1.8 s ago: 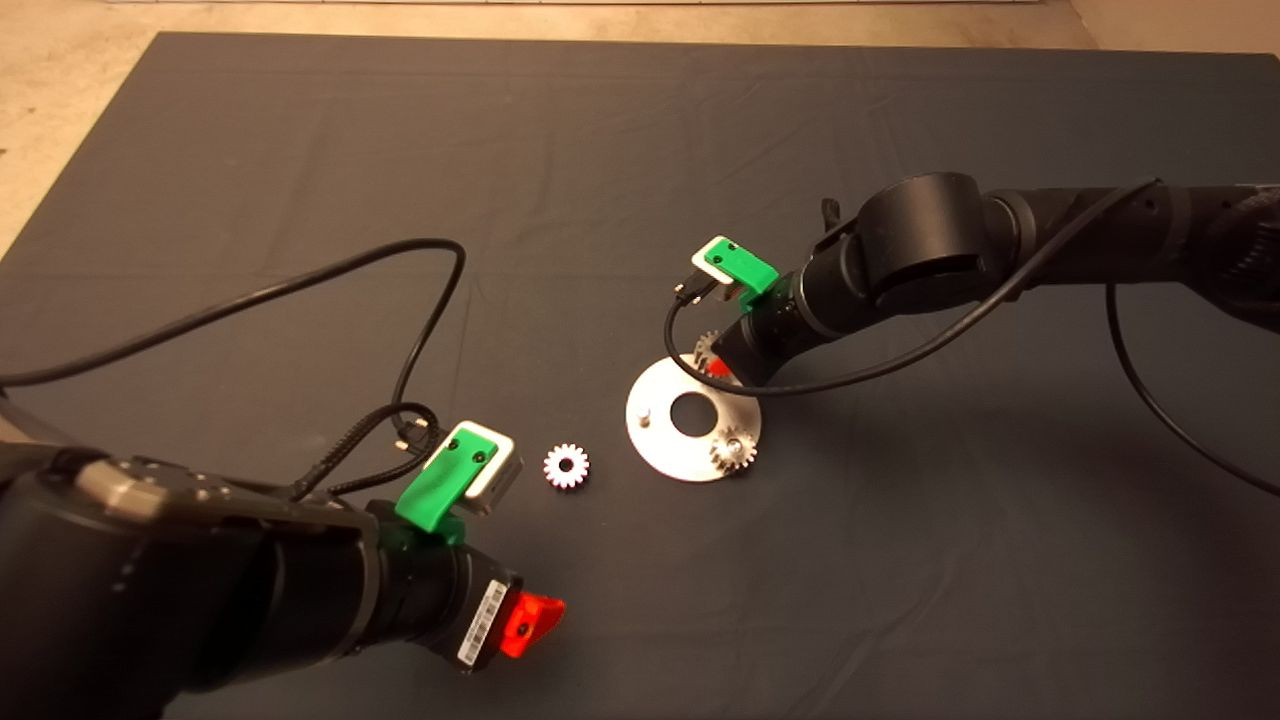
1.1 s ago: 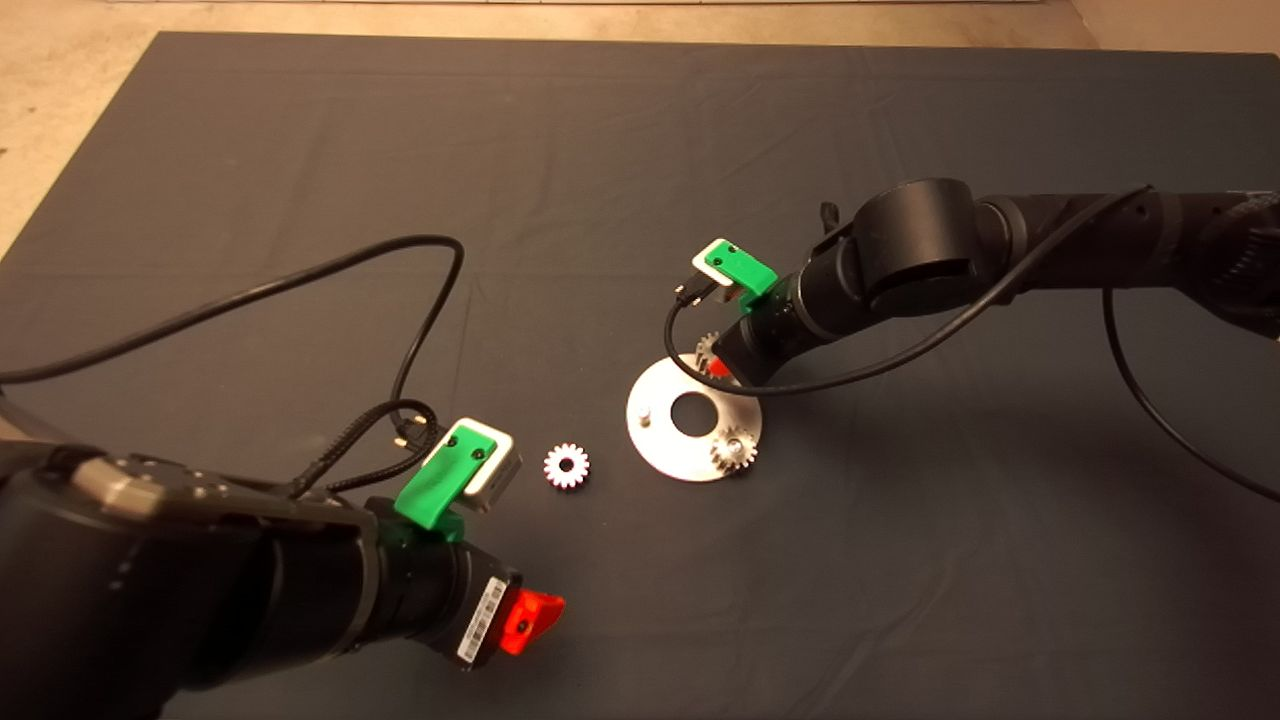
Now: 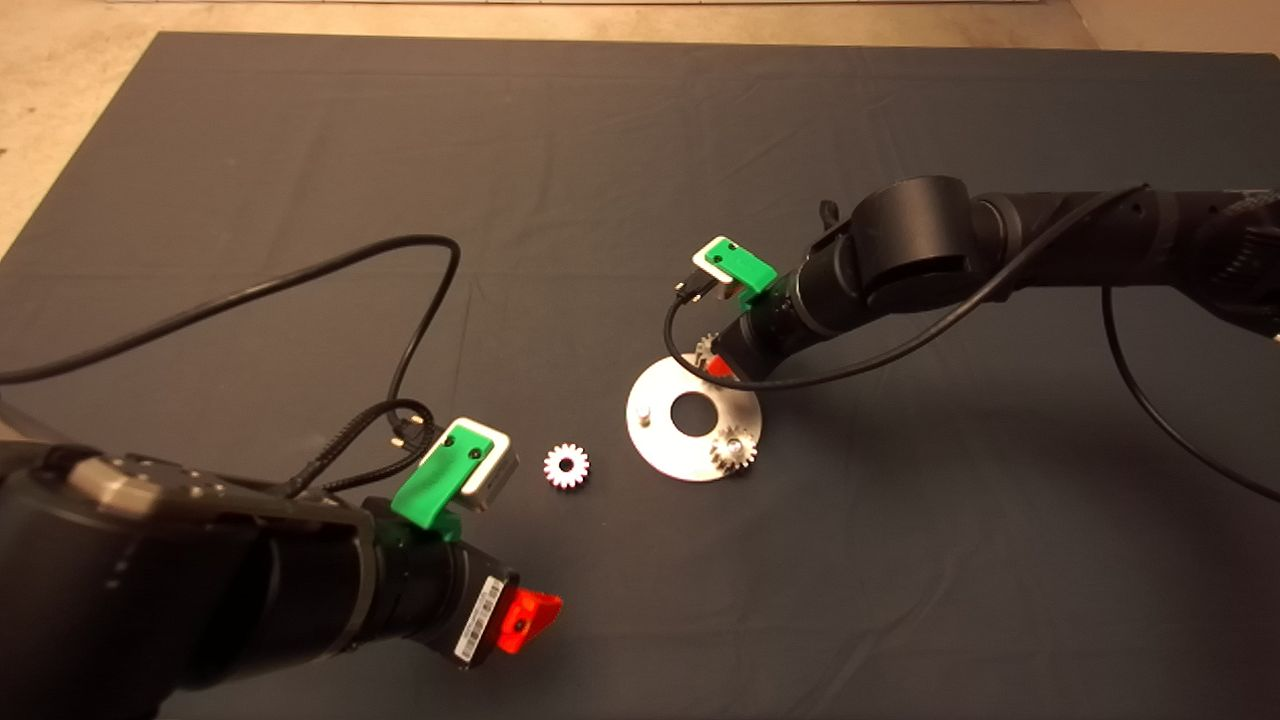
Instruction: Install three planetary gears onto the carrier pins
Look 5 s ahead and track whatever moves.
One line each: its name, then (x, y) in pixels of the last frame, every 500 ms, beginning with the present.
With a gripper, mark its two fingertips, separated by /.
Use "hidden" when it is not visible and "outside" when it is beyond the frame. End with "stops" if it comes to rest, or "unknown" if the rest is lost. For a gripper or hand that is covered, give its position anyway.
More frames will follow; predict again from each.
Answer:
robot's left gripper: (444, 551)/(545, 602) (444, 551)/(546, 602) (442, 553)/(544, 605) (439, 562)/(541, 614) (433, 581)/(534, 641) (454, 570)/(546, 639) (469, 524)/(554, 594) (475, 489)/(559, 563) (485, 494)/(568, 573) (509, 484)/(587, 560) (519, 465)/(587, 536)
robot's right gripper: (712, 362)/(737, 339) (707, 365)/(741, 334) (703, 383)/(741, 348) (836, 377)/(875, 339) (956, 461)/(989, 413) (1063, 637)/(1085, 565) (1081, 667)/(1100, 591) (1079, 669)/(1099, 593) (1052, 664)/(1073, 586) (1041, 643)/(1062, 564) (1040, 639)/(1061, 560)

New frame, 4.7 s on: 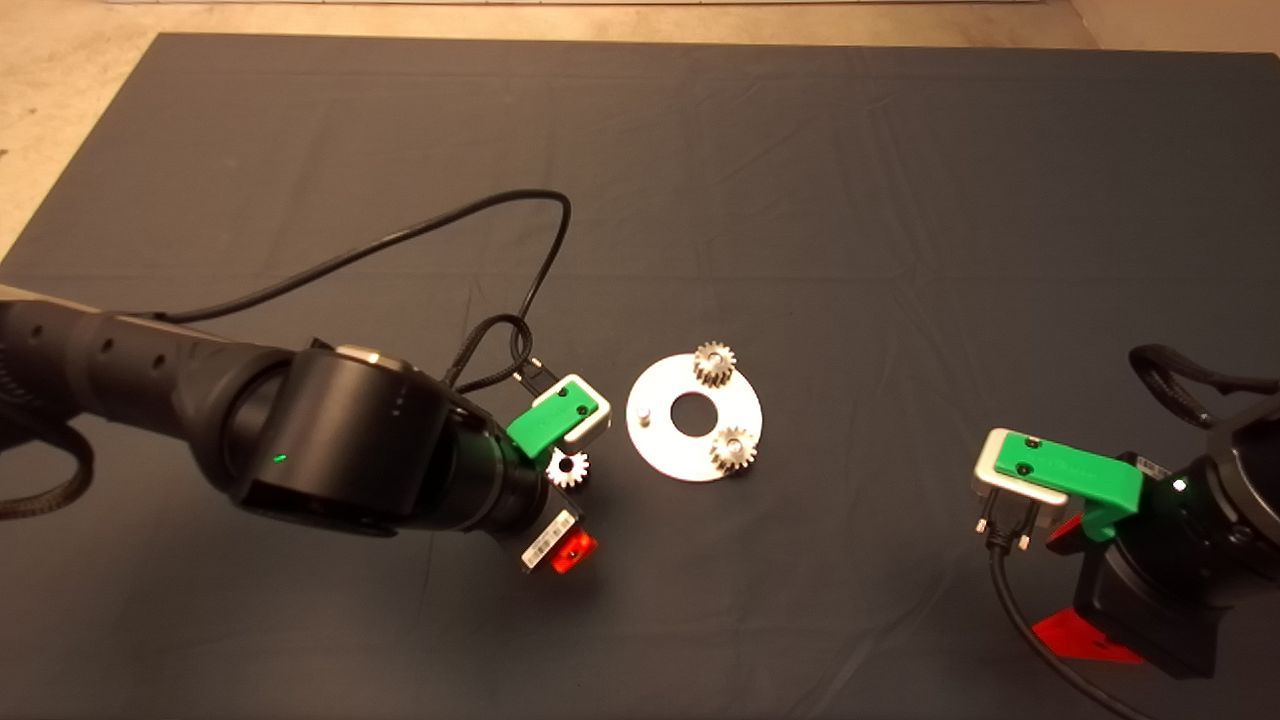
robot's left gripper: (513, 467)/(586, 539) (517, 458)/(584, 526) (542, 441)/(609, 503) (546, 455)/(612, 517) (550, 455)/(613, 515) (549, 450)/(612, 508) (555, 450)/(612, 501) (558, 460)/(608, 505) (561, 461)/(607, 503) (565, 462)/(604, 498) (572, 468)/(600, 495)
robot's right gripper: (1039, 640)/(1060, 560) (1040, 637)/(1061, 558) (1048, 635)/(1070, 558) (1058, 632)/(1083, 558) (1061, 632)/(1087, 558) (1062, 632)/(1088, 558) (1062, 630)/(1088, 556) (1064, 621)/(1091, 548) (1068, 609)/(1096, 537) stops

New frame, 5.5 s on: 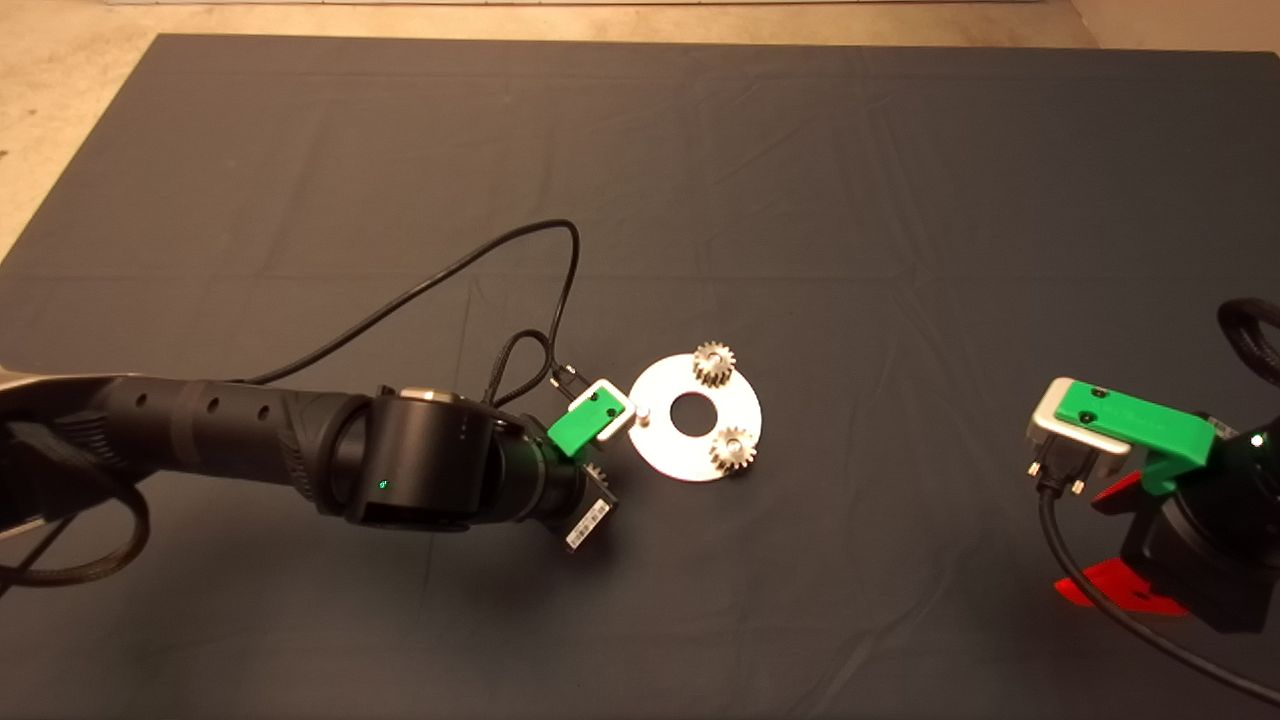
silver metal gear: (586, 484) (588, 490) (601, 463) (615, 434) (623, 421) hidden hidden hidden hidden hidden hidden
robot's left gripper: (576, 474)/(601, 497) (580, 480)/(603, 501) (582, 475)/(603, 495) (579, 420)/(599, 439) (604, 426)/(622, 446) (601, 397)/(618, 415) (602, 394)/(618, 411) (615, 386)/(631, 402) (627, 386)/(644, 401) (639, 386)/(656, 399) (639, 379)/(657, 393)
robot's right gripper: (1073, 592)/(1104, 521) (1074, 583)/(1106, 512) (1075, 582)/(1107, 511) (1078, 586)/(1110, 514) (1077, 583)/(1108, 510) (1080, 579)/(1112, 507) (1081, 579)/(1113, 507) (1081, 579)/(1113, 507) (1082, 571)/(1115, 499) (1083, 561)/(1118, 489) (1084, 557)/(1119, 485)

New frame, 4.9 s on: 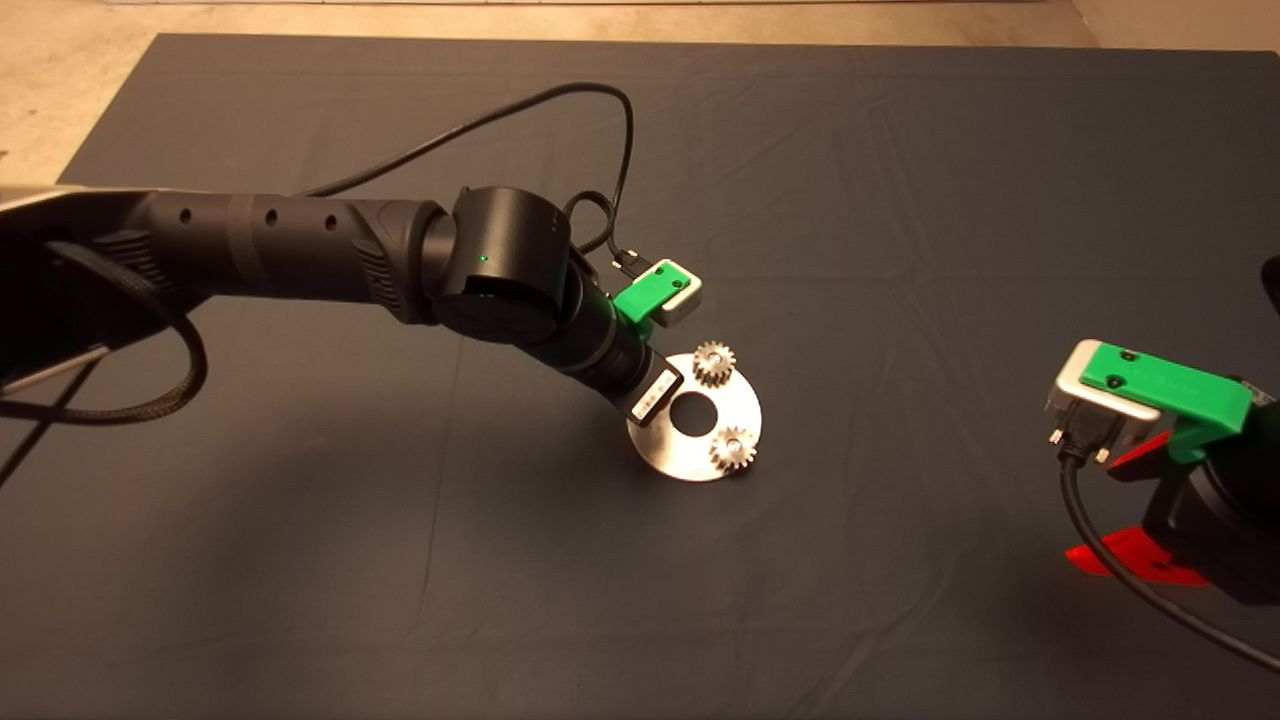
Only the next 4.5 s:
robot's right gripper: (1084, 558)/(1119, 486) (1086, 556)/(1121, 484) (1088, 557)/(1123, 484) (1089, 555)/(1124, 482) (1090, 547)/(1126, 474) (1092, 541)/(1129, 469) (1093, 536)/(1131, 463) (1096, 533)/(1134, 459) stops

